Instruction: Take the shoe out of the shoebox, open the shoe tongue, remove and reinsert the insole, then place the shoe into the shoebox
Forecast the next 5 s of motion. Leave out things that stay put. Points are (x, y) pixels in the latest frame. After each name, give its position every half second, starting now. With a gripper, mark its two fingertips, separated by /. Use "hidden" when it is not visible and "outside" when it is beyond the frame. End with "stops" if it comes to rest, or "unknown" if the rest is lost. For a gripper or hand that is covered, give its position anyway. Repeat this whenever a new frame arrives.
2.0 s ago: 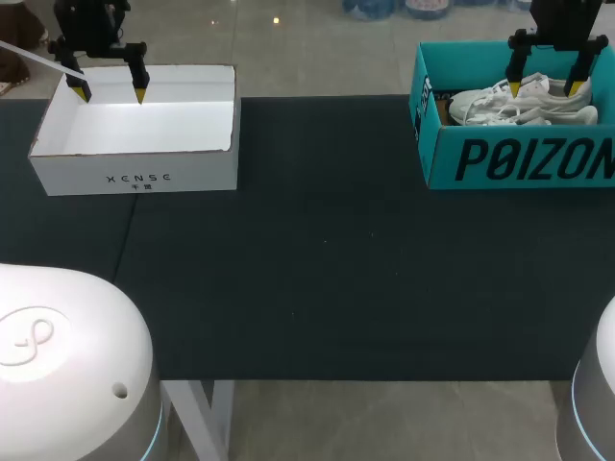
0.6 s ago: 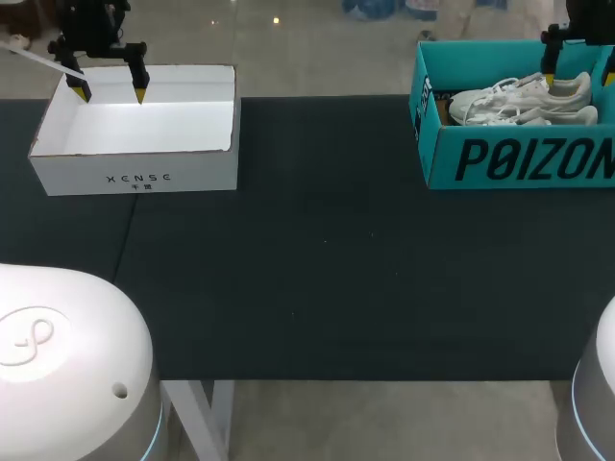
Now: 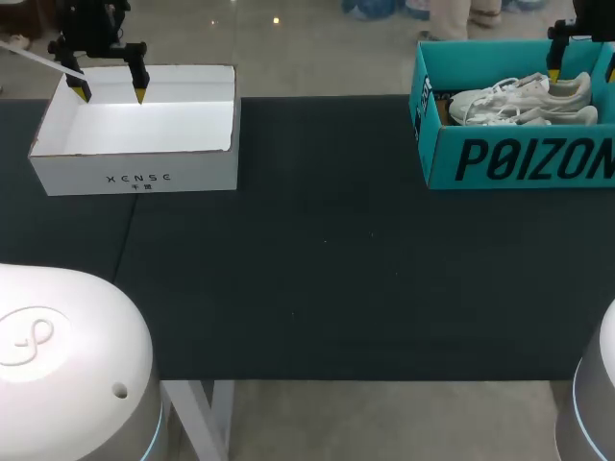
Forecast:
white sneaker: (527, 132) (527, 132) (527, 132) (527, 132) (527, 132) (527, 132) (528, 133) (531, 134) (532, 125) (535, 100) (538, 66)
robot's right gripper: (555, 81)/(603, 81) (555, 81)/(603, 81) (573, 94)/outside (580, 105)/outside (576, 121)/outside (574, 125)/outside (579, 126)/(607, 124) (595, 124)/(599, 124) (601, 107)/(604, 107) (604, 68)/(607, 68) (612, 19)/outside

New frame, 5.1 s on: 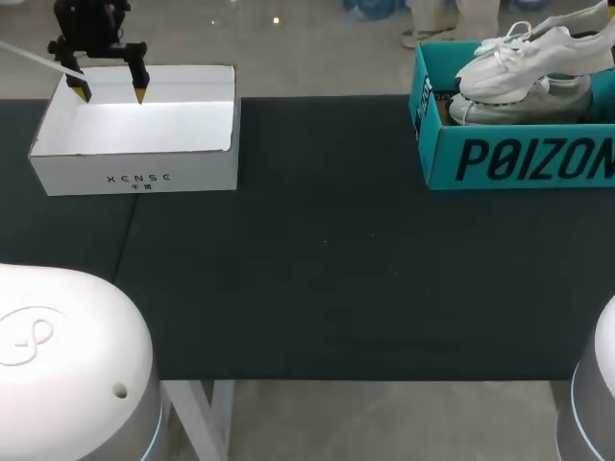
white sneaker: (538, 60) (523, 76) (486, 140) (441, 209) (411, 249) (393, 262) (385, 270) (383, 273) stops
robot's right gripper: (612, 15)/outside (606, 24)/(611, 24) (570, 102)/(574, 103) (524, 183)/(528, 184) (490, 225)/(494, 226) (471, 240)/(474, 242) (461, 255)/(465, 256) (458, 258)/(463, 260) (447, 238)/(490, 247) (479, 204)/(527, 195) (492, 229)/(523, 202)

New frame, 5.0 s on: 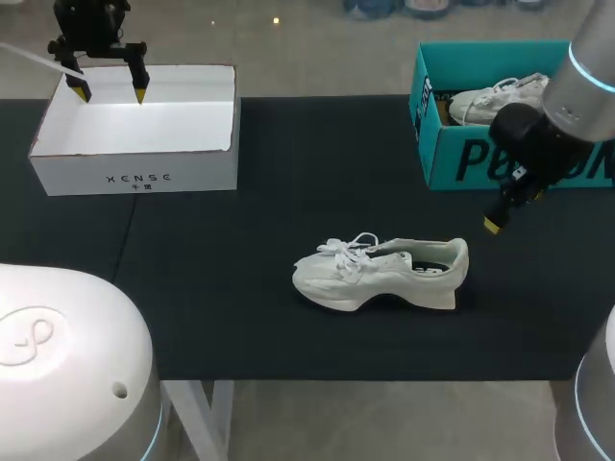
robot's right gripper: (492, 229)/(523, 202) (502, 238)/(512, 200) (527, 253)/(513, 214) (530, 255)/(516, 215) (527, 258)/(510, 219) (530, 280)/(511, 239) (518, 291)/(503, 249) (516, 302)/(504, 261) (506, 300)/(495, 260) (487, 300)/(475, 259) (467, 299)/(455, 260)

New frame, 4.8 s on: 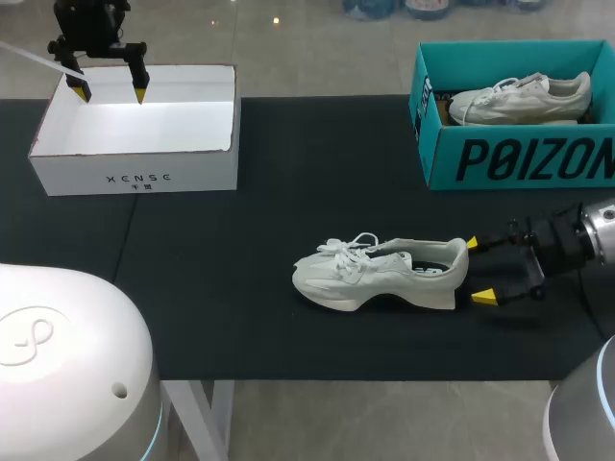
robot's left gripper: (93, 100)/(141, 100) (93, 100)/(141, 100) (93, 100)/(141, 100) (93, 100)/(141, 100) (93, 100)/(141, 100) (93, 100)/(141, 100) (93, 100)/(141, 100) (130, 110)/(178, 109) (195, 151)/(245, 155) (205, 162)/(256, 167) (237, 194)/(288, 200)
robot's right gripper: (473, 298)/(461, 258) (460, 302)/(449, 263) (447, 303)/(437, 263) (442, 301)/(433, 262) (442, 303)/(433, 265) (439, 304)/(430, 269) stops

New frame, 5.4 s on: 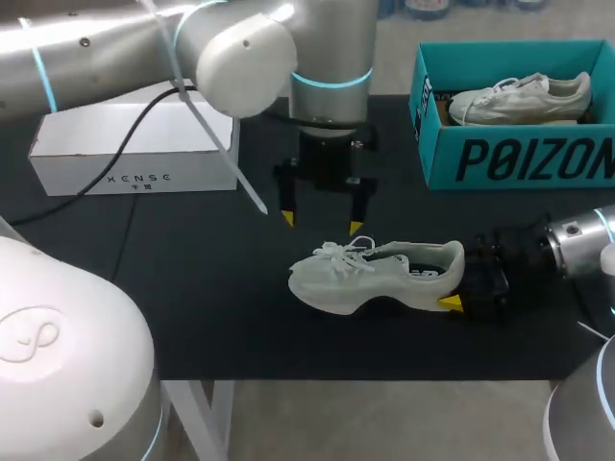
robot's left gripper: (297, 222)/(348, 229) (348, 237)/(400, 245) (370, 254)/(418, 264) (366, 256)/(411, 264) (367, 262)/(403, 269) (381, 258)/(384, 258) (364, 246)/(365, 246) (330, 251)/(333, 251) (323, 251)/(363, 247) (344, 246)/(350, 245) (325, 257)/(326, 257)

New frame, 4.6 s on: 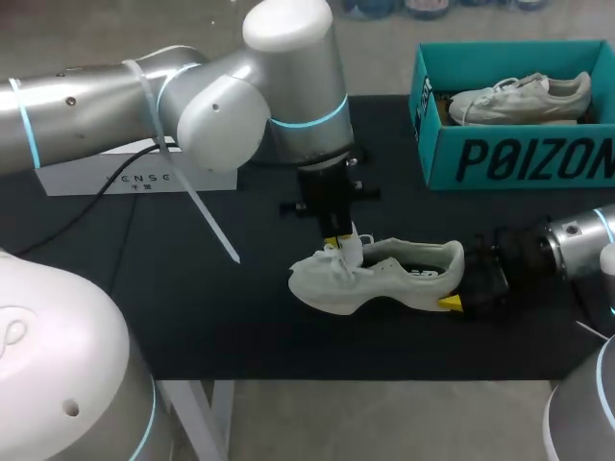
robot's left gripper: (341, 244)/(342, 244) (324, 257)/(325, 257) (315, 226)/(353, 226) (326, 210)/(370, 231) (336, 206)/(360, 241) (380, 200)/(380, 229) (411, 232)/(411, 233) (410, 252)/(410, 252) (406, 268)/(406, 268) (401, 280)/(401, 280) (400, 279)/(400, 287)

